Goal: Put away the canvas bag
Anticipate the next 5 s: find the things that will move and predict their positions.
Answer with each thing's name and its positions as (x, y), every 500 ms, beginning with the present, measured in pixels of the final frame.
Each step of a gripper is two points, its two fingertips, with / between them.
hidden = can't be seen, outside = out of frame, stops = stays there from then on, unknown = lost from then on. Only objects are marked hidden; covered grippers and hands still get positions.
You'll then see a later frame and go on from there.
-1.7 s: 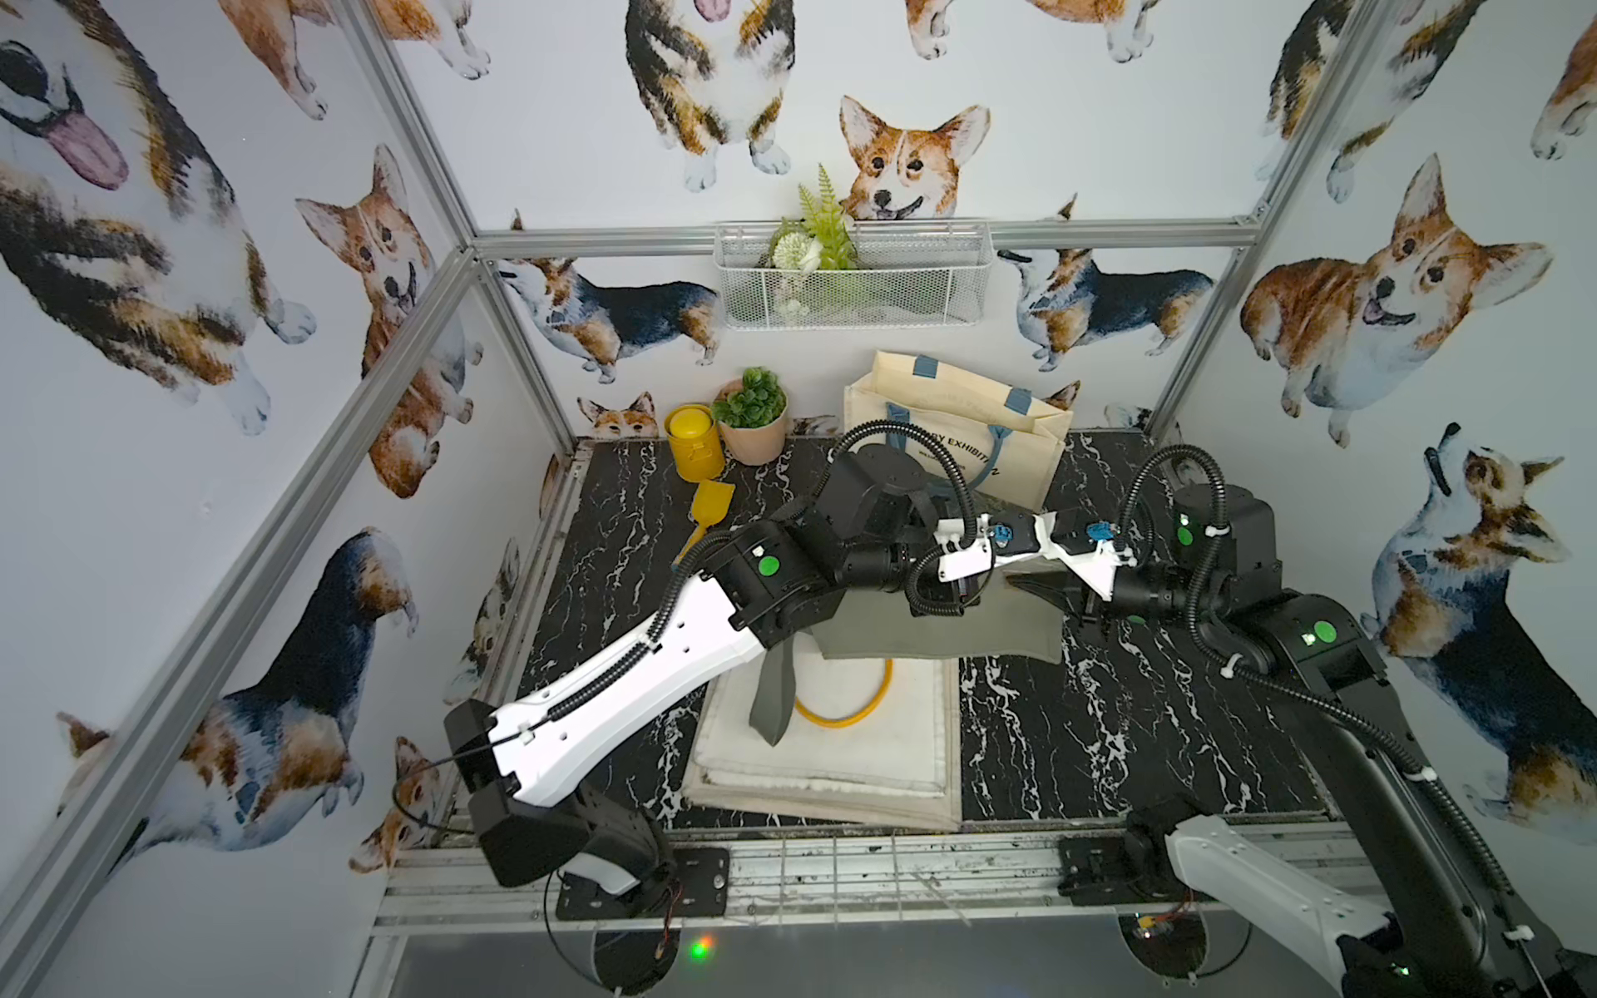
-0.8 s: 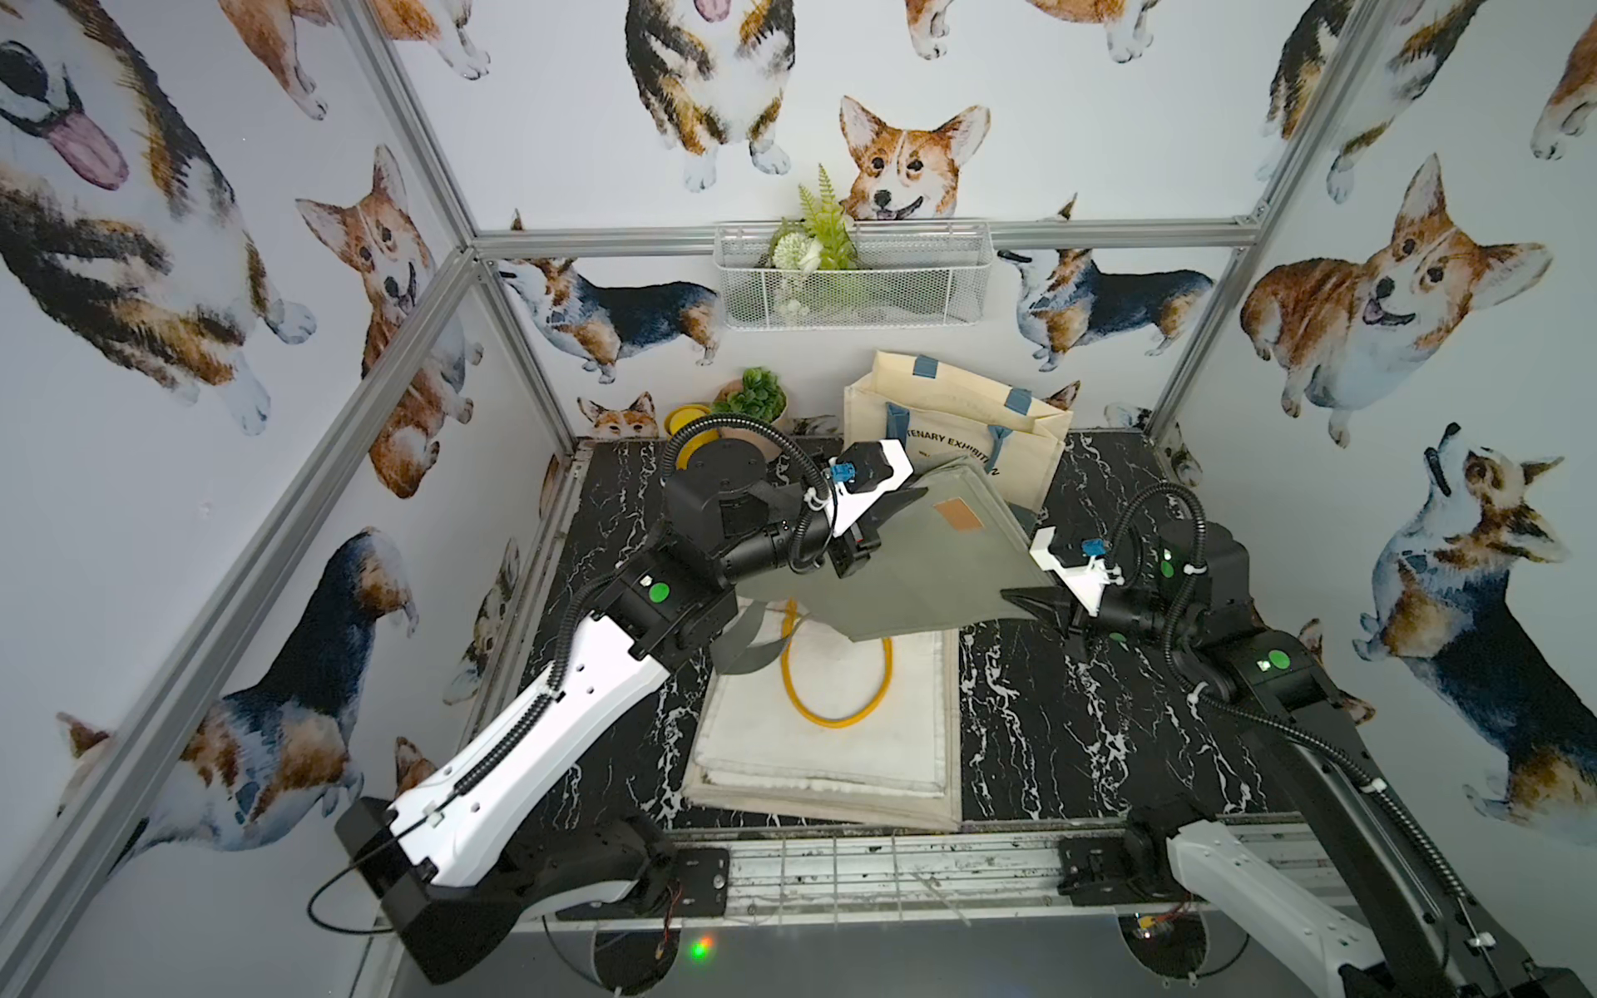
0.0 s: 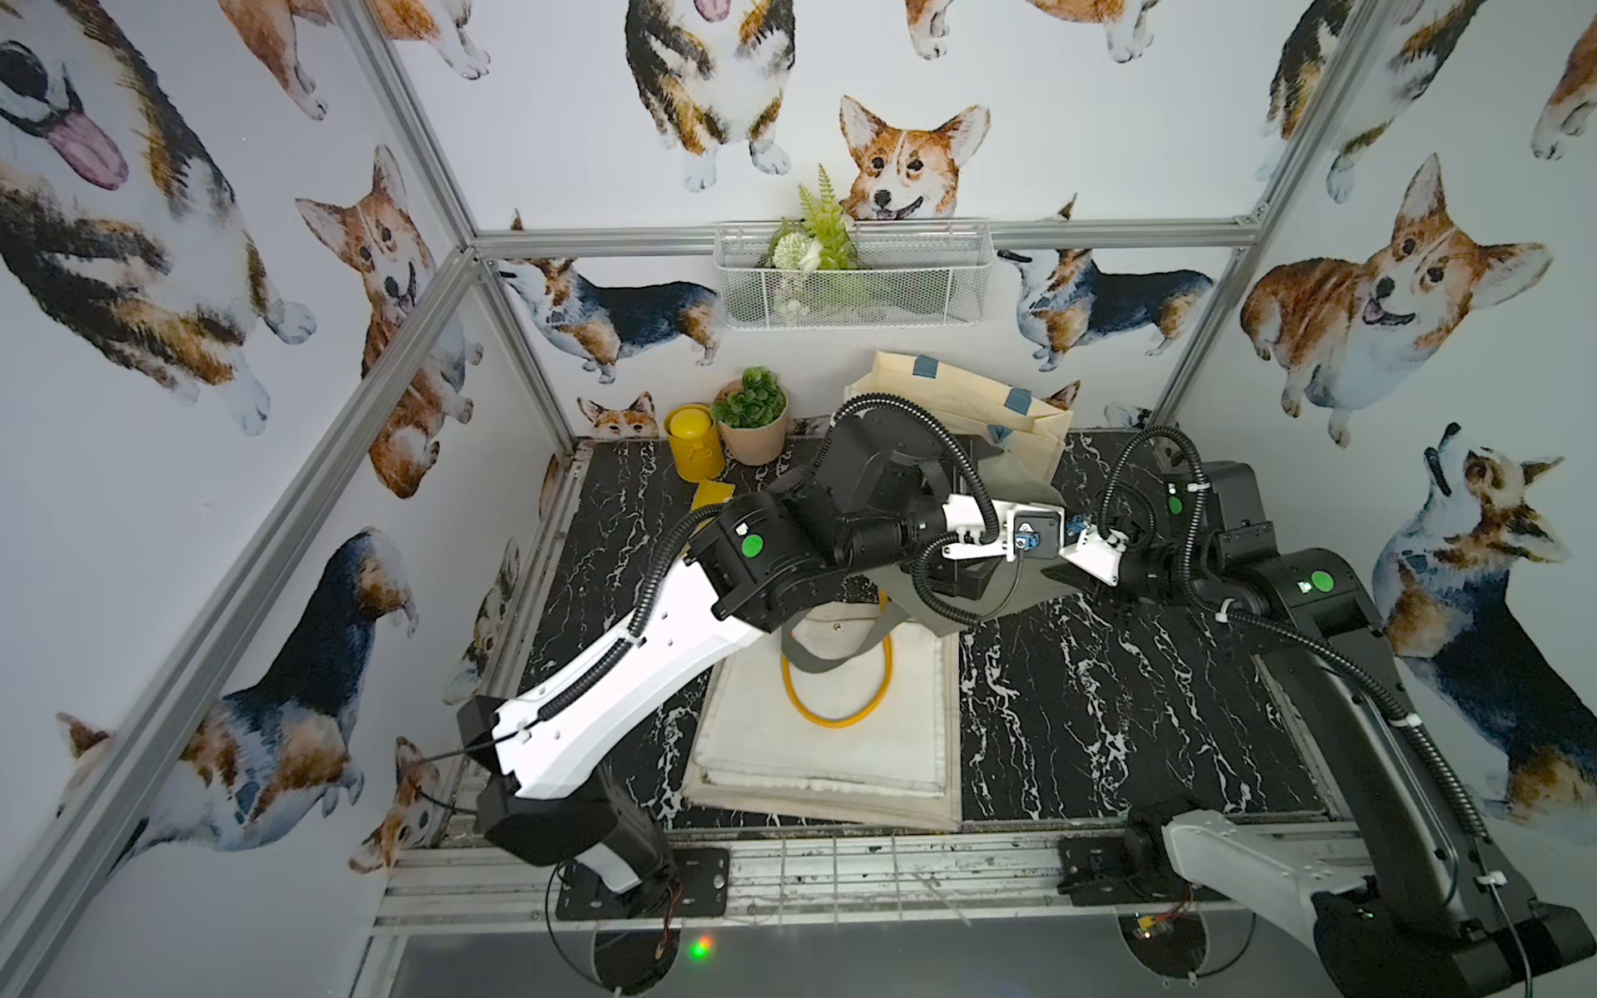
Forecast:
grey-green canvas bag: (946, 549) (944, 572) (933, 575) (930, 565) (943, 557) (949, 547) (953, 544) (938, 529) (909, 501) (880, 473) (865, 533)
robot's left gripper: (1007, 449)/(1004, 543) (948, 445)/(954, 534) (1015, 473)/(1007, 567) (999, 512)/(996, 545) (936, 499)/(936, 503) (893, 477)/(894, 478) (879, 467)/(887, 487) (918, 457)/(940, 547) (932, 522)/(932, 525) (873, 457)/(875, 460) (831, 394)/(833, 396)
robot's right gripper: (1045, 571)/(1047, 566) (1054, 578)/(1056, 572) (1048, 579)/(1050, 573) (1046, 573)/(1048, 567) (1018, 586)/(1036, 545) (993, 552)/(1017, 503) (1009, 540)/(1011, 536) (1010, 551)/(1011, 547) (1013, 561)/(1018, 547) (1006, 574)/(1035, 534) (995, 547)/(1027, 511)

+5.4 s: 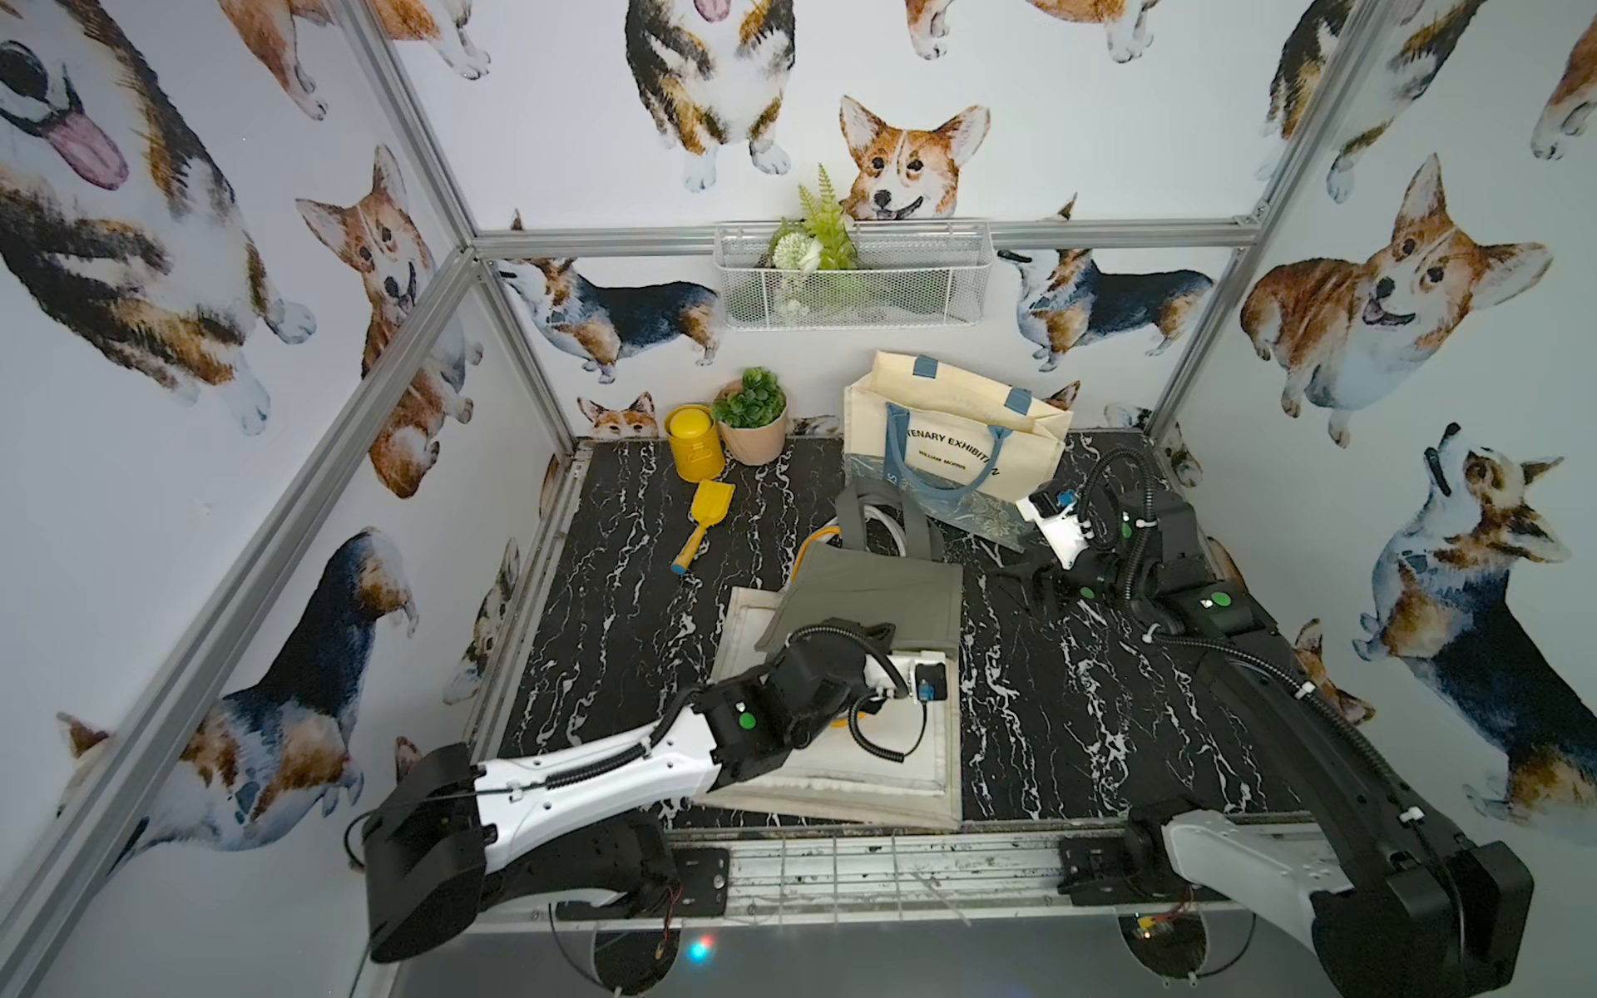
grey-green canvas bag: (861, 629) (864, 648) (867, 660) stops
cream tote bag with blue handles: (953, 447) (953, 447) (953, 447) (953, 446) (956, 443) (962, 442) (968, 440) (978, 443) (994, 459) (1002, 503) (1008, 538)
robot's left gripper: (889, 623)/(889, 625) (886, 671)/(891, 706) (865, 685)/(886, 756) (810, 616)/(855, 657) (843, 559)/(887, 601) (843, 553)/(885, 599) (858, 529)/(898, 579) (899, 493)/(934, 560) (916, 445)/(956, 523) (915, 428)/(963, 499) (950, 475)/(992, 534)
robot's right gripper: (987, 574)/(1018, 542) (974, 577)/(1002, 576) (948, 612)/(968, 621) (926, 619)/(952, 624) (1008, 523)/(1044, 520) (1021, 490)/(1056, 483) (1038, 479)/(1040, 479) (1067, 451)/(1069, 450) (1083, 443)/(1085, 442) (1084, 457)/(1086, 455) (1068, 477)/(1070, 476)

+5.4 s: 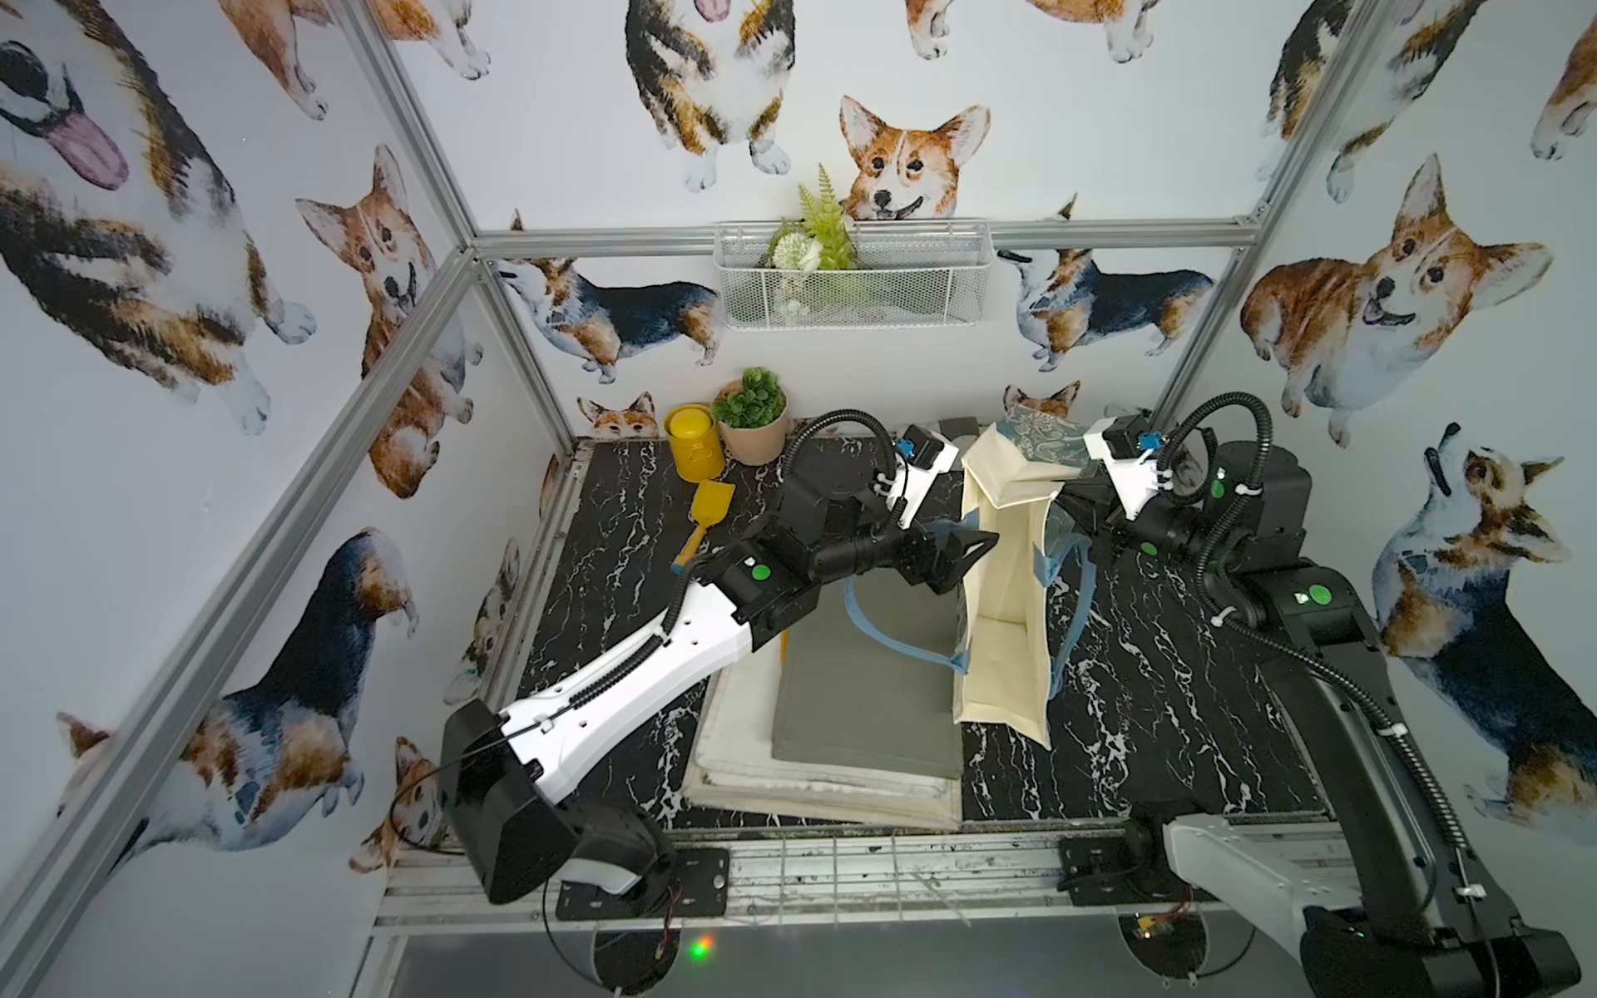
cream tote bag with blue handles: (1013, 566) (1018, 566) (1016, 566) (1016, 567) (1009, 562) (991, 563) (986, 567) (970, 572) (934, 581) stops
robot's left gripper: (944, 485)/(993, 537) (981, 498)/(1035, 549) (995, 482)/(1051, 539) (1017, 484)/(1071, 544) (1017, 476)/(1076, 532) (1014, 486)/(1052, 532) (1017, 510)/(1018, 511) (990, 503)/(992, 507) (956, 538)/(957, 543) (939, 543)/(939, 548) (943, 547)/(943, 551)
robot's right gripper: (1050, 489)/(1051, 487) (1044, 489)/(1046, 488) (1070, 467)/(1072, 466) (1072, 474)/(1074, 473) (1069, 474)/(1071, 473) (1060, 485)/(1062, 484) (1040, 508)/(1071, 481) (1049, 545)/(1097, 476) (1031, 570)/(1058, 488) (1019, 589)/(1023, 534) (990, 597)/(992, 540)

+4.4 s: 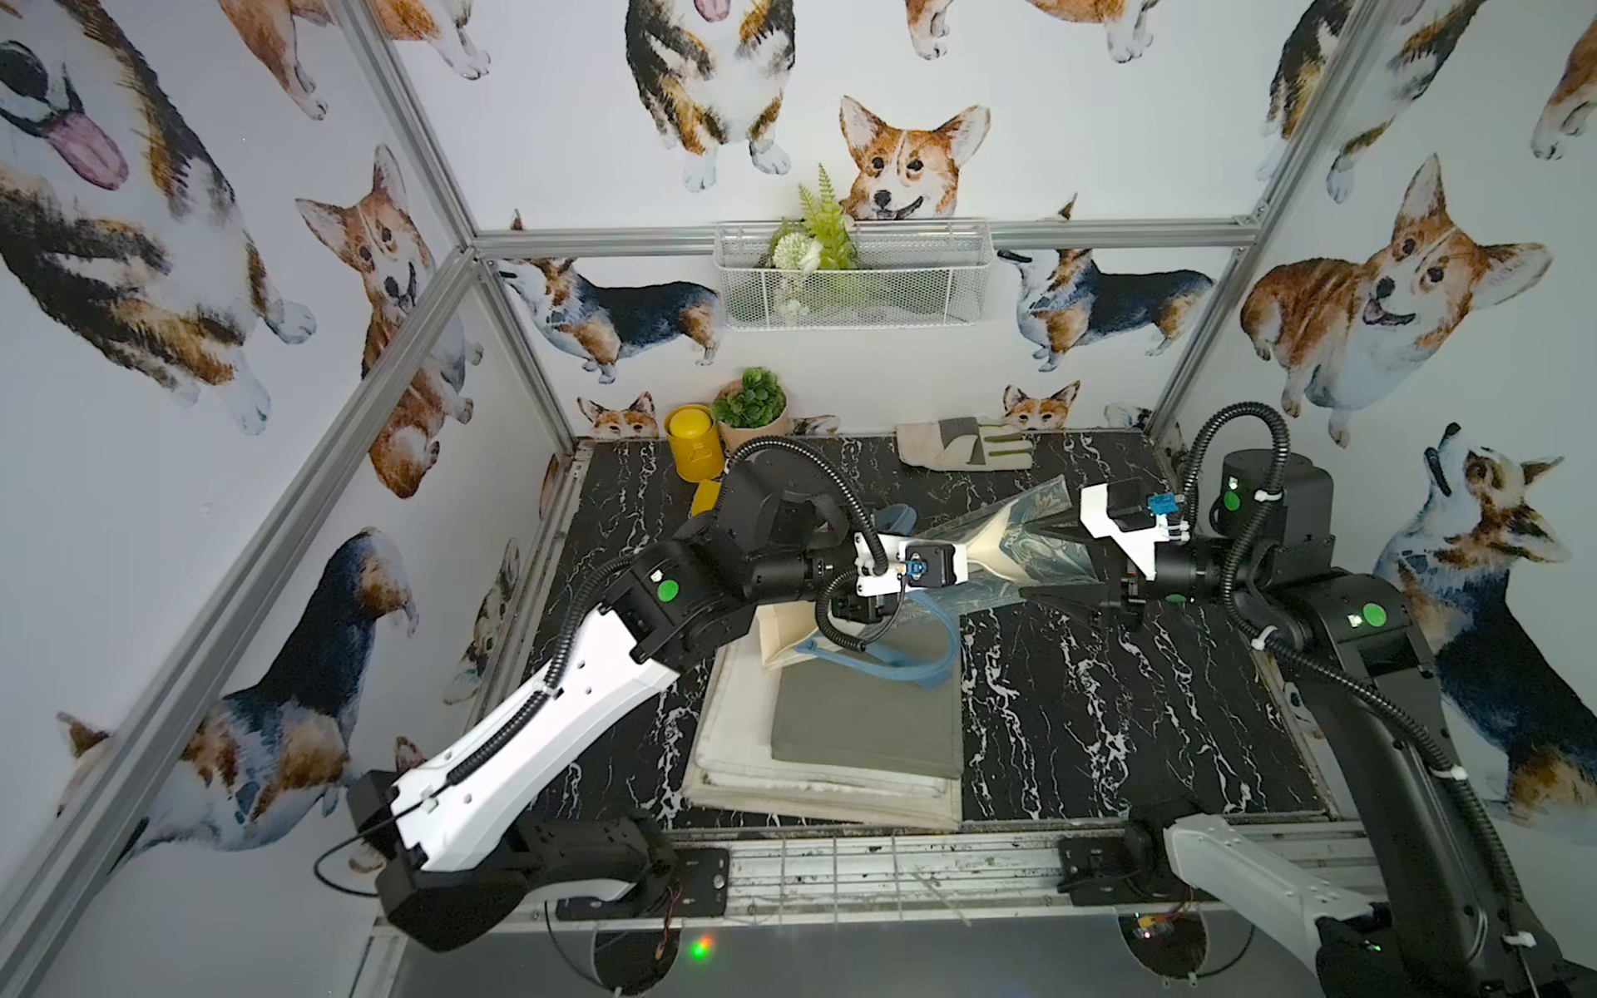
cream tote bag with blue handles: (923, 576) (926, 574) (927, 596) (929, 614) (930, 612) (923, 607) (949, 595) (962, 598) (962, 600) (957, 600) (949, 598)
robot's left gripper: (941, 544)/(941, 549) (943, 545)/(943, 550) (944, 569)/(944, 574) (954, 571)/(954, 575) (954, 572)/(954, 577) (926, 543)/(926, 548) (931, 472)/(952, 552) (982, 473)/(988, 556) (967, 501)/(971, 543) (942, 542)/(942, 546) (910, 520)/(911, 524)
robot's right gripper: (1021, 587)/(1028, 527) (992, 597)/(992, 542) (1011, 615)/(1023, 527) (1004, 611)/(1009, 521) (1004, 606)/(1012, 524) (1014, 576)/(1017, 557) (1030, 546)/(1031, 541) (1020, 546)/(1021, 541) (1026, 560)/(1027, 555) (1018, 586)/(1031, 536) (1038, 584)/(1044, 563)

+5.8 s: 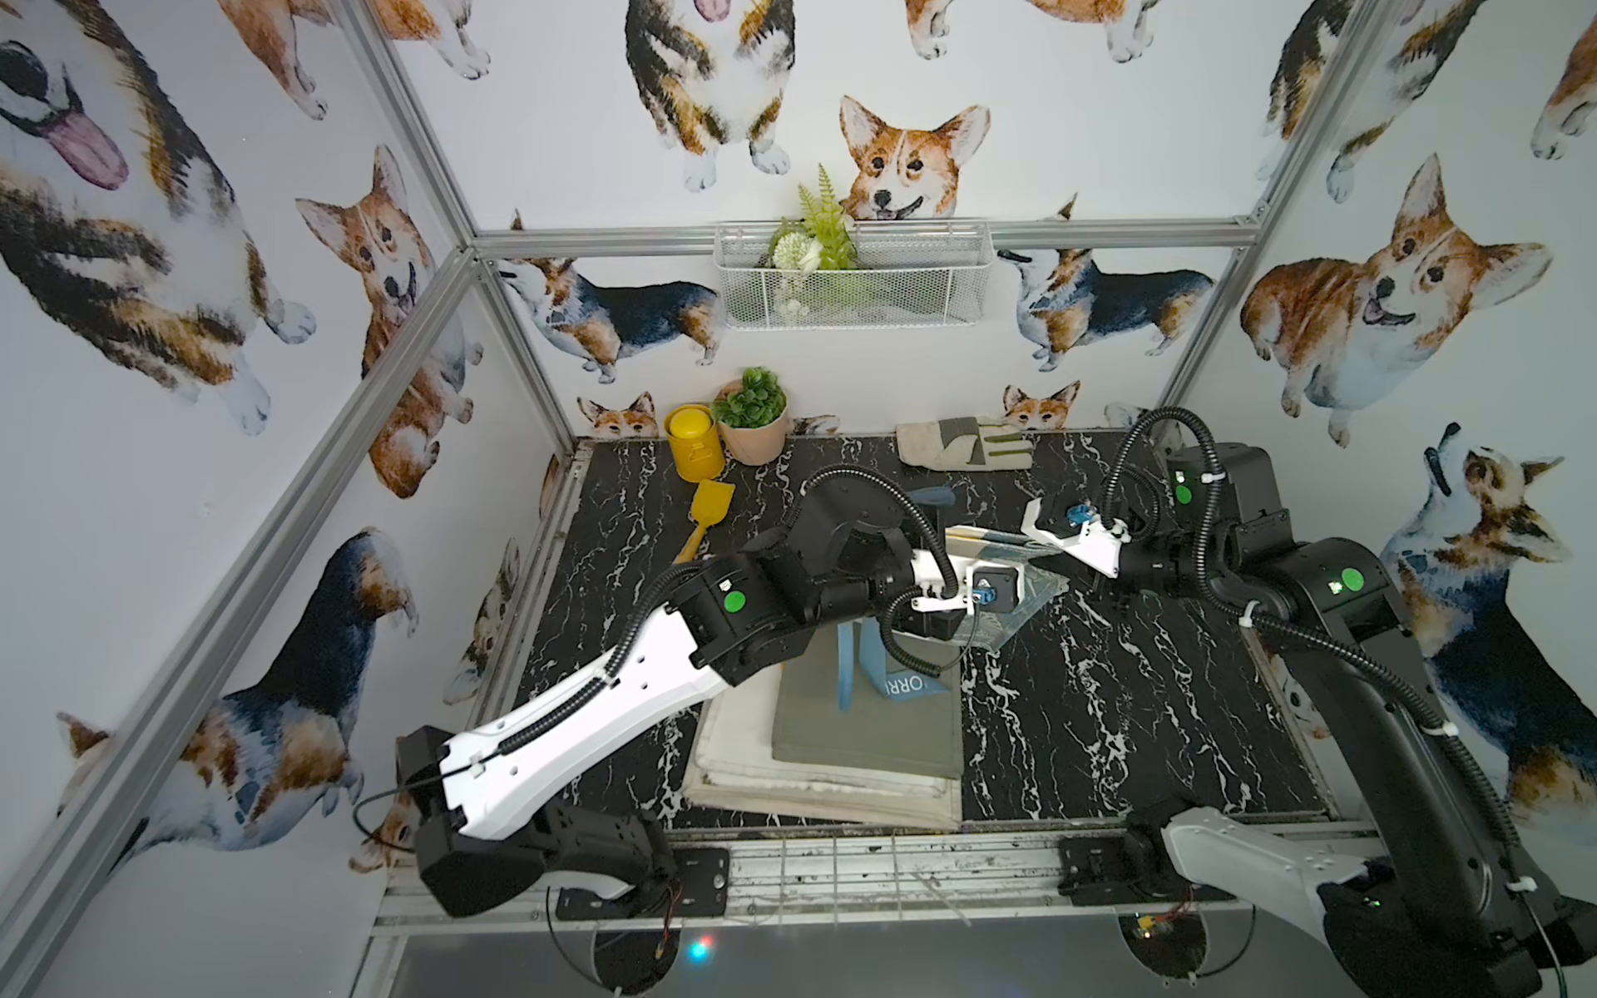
cream tote bag with blue handles: (936, 594) (936, 594) (936, 593) (937, 590) (961, 584) (964, 578) (968, 571) (953, 556) (973, 556) stops
robot's left gripper: (974, 513)/(974, 585) (981, 531)/(981, 554) (942, 540)/(943, 544) (909, 521)/(910, 524) (963, 477)/(977, 541) (998, 514)/(999, 520) (950, 478)/(951, 482) (894, 460)/(896, 464) (864, 443)/(897, 516) (953, 502)/(952, 578) (959, 456)/(955, 532)
robot's right gripper: (1033, 560)/(1034, 555) (1034, 569)/(1035, 564) (1020, 605)/(1035, 553) (1015, 567)/(1017, 561) (1024, 559)/(1026, 554) (1029, 562)/(1033, 549) (1023, 591)/(1039, 552) (1035, 576)/(1043, 559) (1061, 549)/(1063, 546) stops

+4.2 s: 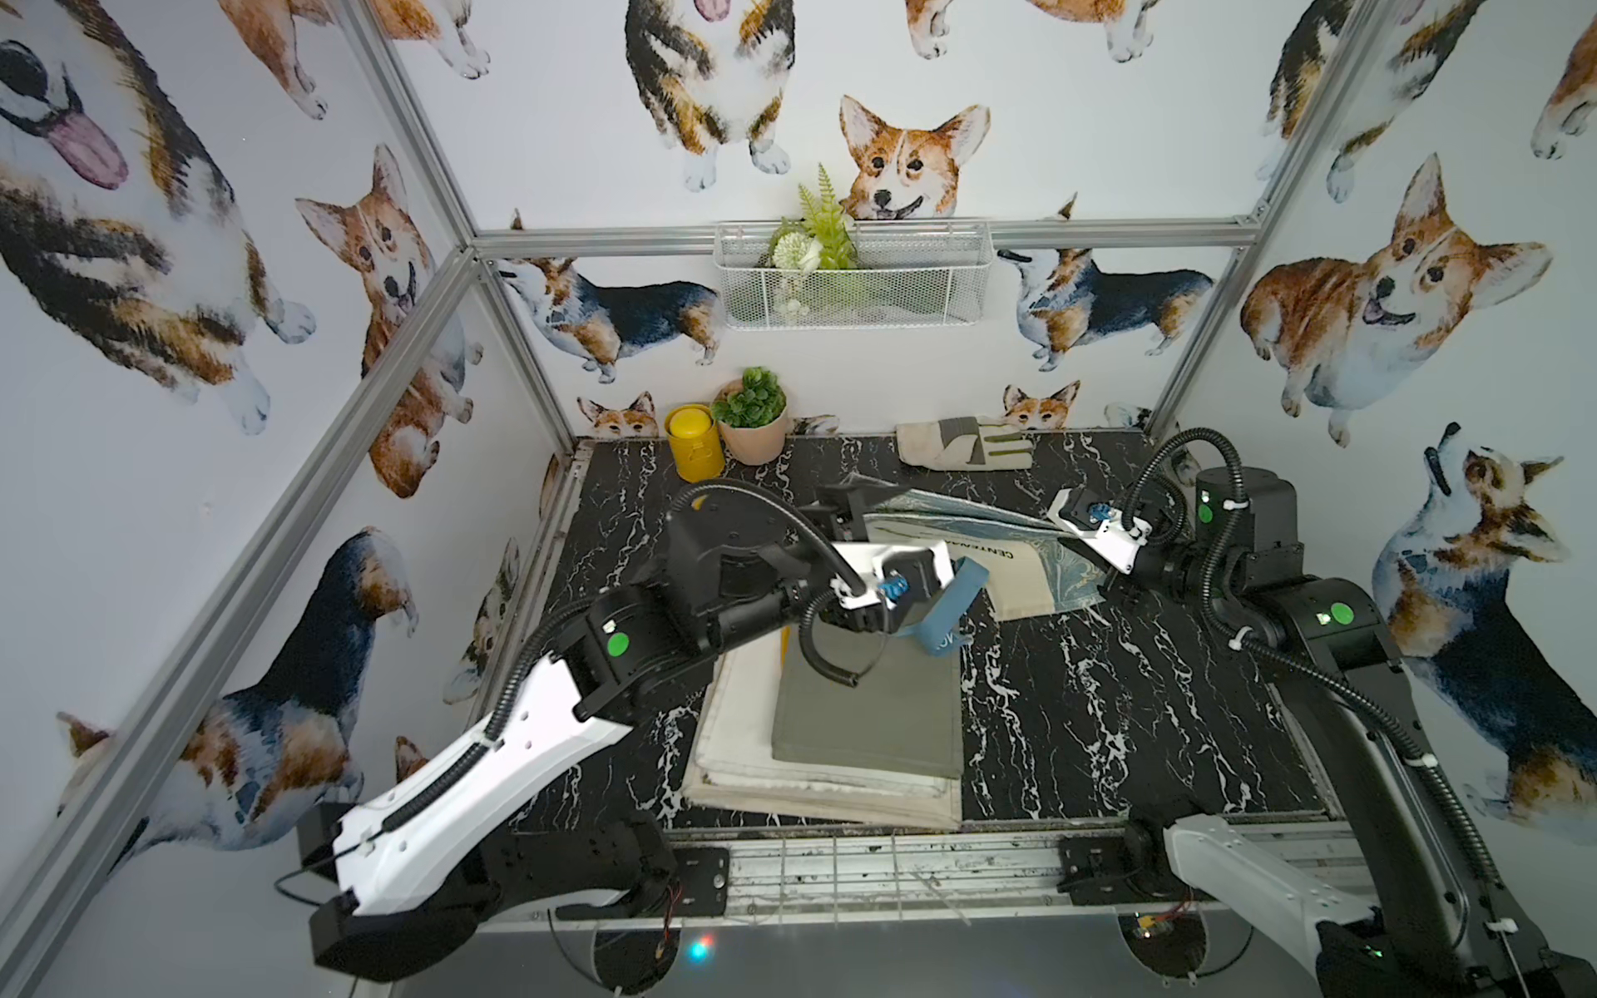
cream tote bag with blue handles: (971, 554) (971, 556) (971, 559) (969, 563) (960, 568) (954, 563) (950, 558) (938, 549) (938, 545) (951, 555) (952, 559)
robot's left gripper: (909, 483)/(928, 562) (964, 488)/(959, 562) (922, 457)/(925, 518) (902, 510)/(903, 513) (868, 503)/(869, 506) (924, 492)/(935, 562) (977, 501)/(979, 557) (935, 520)/(936, 523) (887, 511)/(889, 514) (895, 517)/(896, 520) (910, 530)/(911, 533)
robot's right gripper: (1062, 540)/(1064, 536) (1060, 544)/(1061, 541) (1057, 549)/(1059, 546) (1052, 578)/(1066, 544) (1046, 590)/(1050, 580) (1053, 558)/(1055, 553) (1056, 568)/(1058, 564) (1067, 552)/(1092, 518) (1038, 598)/(1062, 547) (1032, 586)/(1042, 548) (1013, 575)/(1023, 539)

